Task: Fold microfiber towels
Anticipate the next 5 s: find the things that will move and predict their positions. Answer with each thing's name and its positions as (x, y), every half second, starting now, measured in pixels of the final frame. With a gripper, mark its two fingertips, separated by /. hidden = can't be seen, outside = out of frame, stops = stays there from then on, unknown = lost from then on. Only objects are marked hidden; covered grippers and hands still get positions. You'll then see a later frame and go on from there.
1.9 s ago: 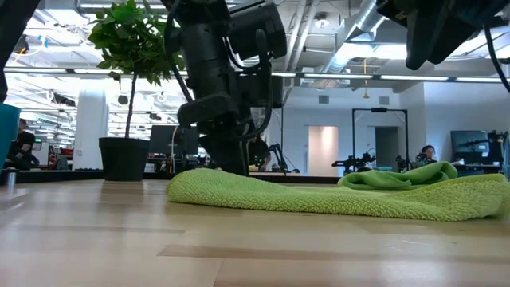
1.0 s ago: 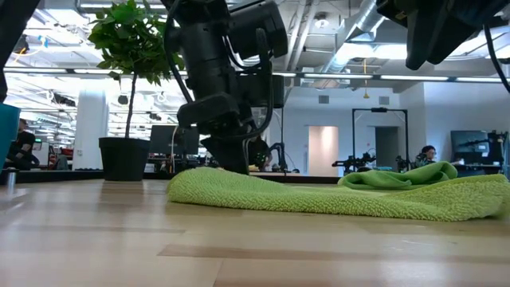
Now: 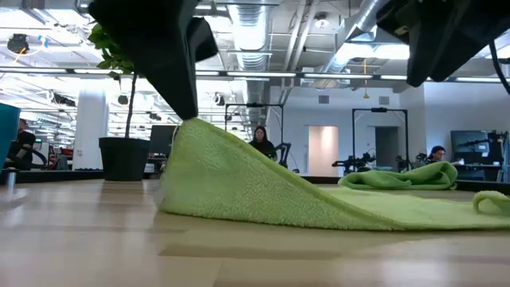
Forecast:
robot's left gripper: (192, 117)/(192, 117) (182, 112)/(182, 112) (186, 112)/(186, 112) (188, 112)/(188, 112) (189, 123)/(189, 123) (189, 130)/(189, 130) (182, 151)/(182, 151) (192, 149)/(194, 152) (187, 143)/(193, 150) (172, 136)/(178, 143) (168, 137)/(174, 144)
robot's right gripper: (435, 77)/(411, 82) (489, 152)/(451, 150) (494, 188)/(457, 186) outside/(484, 200) (456, 172)/(455, 172) (350, 142)/(350, 142) (338, 144)/(338, 144) (335, 151)/(333, 148) (357, 159)/(345, 154) (399, 178)/(374, 168) (405, 202)/(383, 190)

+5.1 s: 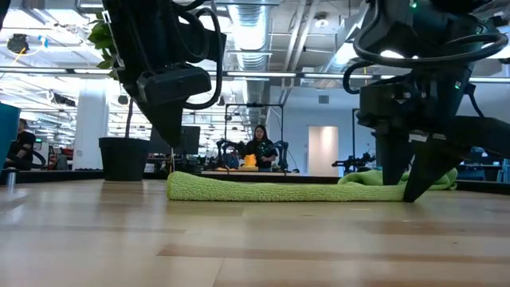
light green microfiber towel: (290, 191) (260, 189) (237, 185) (216, 181) (199, 179) (197, 182) stops
robot's left gripper: (168, 137)/(174, 144) (161, 140)/(167, 147) (129, 128)/(136, 136) (95, 117)/(102, 126) (90, 116)/(97, 125) (85, 117)/(93, 126) (125, 131)/(128, 139) (170, 163)/(167, 172) (173, 177)/(169, 186) (180, 177)/(173, 192) (185, 171)/(179, 184)
robot's right gripper: (404, 201)/(383, 190) (352, 167)/(351, 166) (277, 120)/(277, 120) (213, 137)/(213, 137) (188, 144)/(187, 142) (182, 145)/(182, 135) (226, 95)/(224, 96) (247, 73)/(236, 78) (241, 70)/(231, 74) stops

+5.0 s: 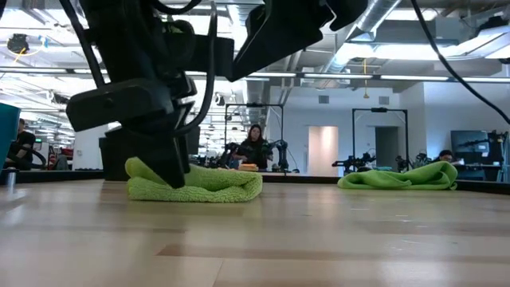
light green microfiber towel: (194, 183) (194, 185) (194, 185) (194, 186) (148, 169) (78, 141) (27, 130) (10, 142) hidden hidden hidden
robot's left gripper: (185, 171)/(179, 184) (196, 154)/(188, 166) (184, 174)/(175, 189) (184, 196)/(175, 214) (125, 189)/(124, 190) (61, 108)/(61, 108) outside outside stops
robot's right gripper: (240, 73)/(231, 77) (236, 79)/(230, 83) (237, 81)/(231, 84) (239, 83)/(232, 86) (271, 108)/(260, 108) (285, 116)/(273, 116) (281, 114)/(270, 114) (273, 114)/(269, 113) (271, 106)/(263, 106) (288, 49)/(255, 72) (281, 49)/(250, 72)

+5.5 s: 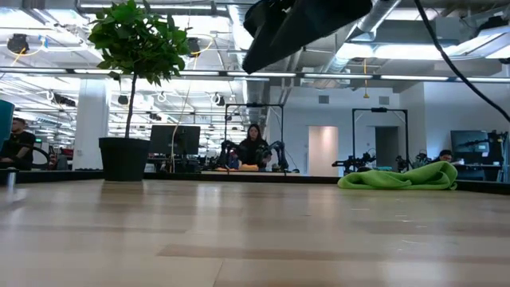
darker green microfiber towel: (401, 178) (401, 178) (401, 178) (401, 178) (395, 174) (379, 166) (364, 157) (370, 140) (424, 135) (466, 134) (466, 134)
robot's left gripper: outside outside (120, 31)/(118, 27) (144, 36)/(147, 35) (147, 36)/(151, 35) (149, 37)/(154, 37) (178, 37)/(186, 35) (228, 50)/(238, 49) (322, 71)/(331, 67) (381, 95)/(386, 89) (390, 129)/(395, 127)
robot's right gripper: (278, 52)/(248, 69) (349, 49)/(327, 59) (364, 117)/(373, 118) (377, 169)/(392, 164) (380, 191)/(391, 184) (364, 183)/(364, 182) (331, 108)/(332, 108) (374, 52)/(374, 52) (455, 26)/(454, 26) outside outside/(508, 2)

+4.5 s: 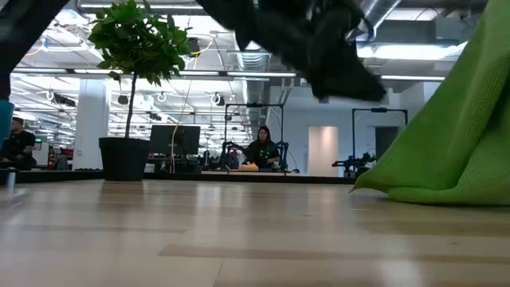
darker green microfiber towel: (466, 134) (466, 134) (466, 134) (463, 134) (423, 134) (382, 134) (361, 132) (340, 130) (332, 131) (339, 143) (331, 158)
robot's left gripper: (381, 95)/(386, 89) (390, 129)/(395, 127) (392, 168)/(399, 170) (369, 189)/(369, 190) (338, 146)/(338, 146) (277, 70)/(277, 70) (247, 56)/(247, 56) (243, 74)/(243, 74) (210, 90)/(210, 90) (206, 101)/(206, 101) (216, 140)/(216, 140)
robot's right gripper: outside outside/(508, 2) outside/(508, 3) outside/(508, 4) (490, 22)/(488, 23) (410, 57)/(410, 57) (370, 46)/(370, 45) (403, 84)/(402, 83) (451, 95)/(450, 95) (482, 112)/(481, 112) (427, 133)/(426, 133)

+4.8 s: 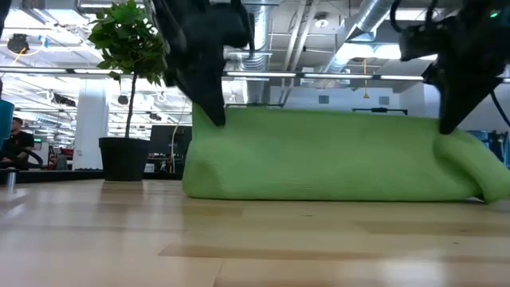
darker green microfiber towel: (336, 156) (324, 160) (317, 162) (322, 177) (325, 187) (325, 187) (325, 187) (320, 188) stops
robot's left gripper: (213, 125)/(213, 125) (218, 141)/(218, 141) (218, 143)/(218, 143) (215, 143)/(217, 144) (213, 143)/(217, 145) (214, 139)/(217, 140) (223, 188)/(223, 192) (224, 183)/(224, 186) (223, 176)/(224, 179) (226, 179)/(226, 181) (218, 192)/(217, 200)
robot's right gripper: (448, 131)/(447, 131) (403, 134)/(403, 134) (381, 135)/(381, 134) (380, 137)/(380, 135) (395, 137)/(382, 136) (439, 162)/(409, 157) (435, 161)/(408, 157) (432, 160)/(406, 156) stops

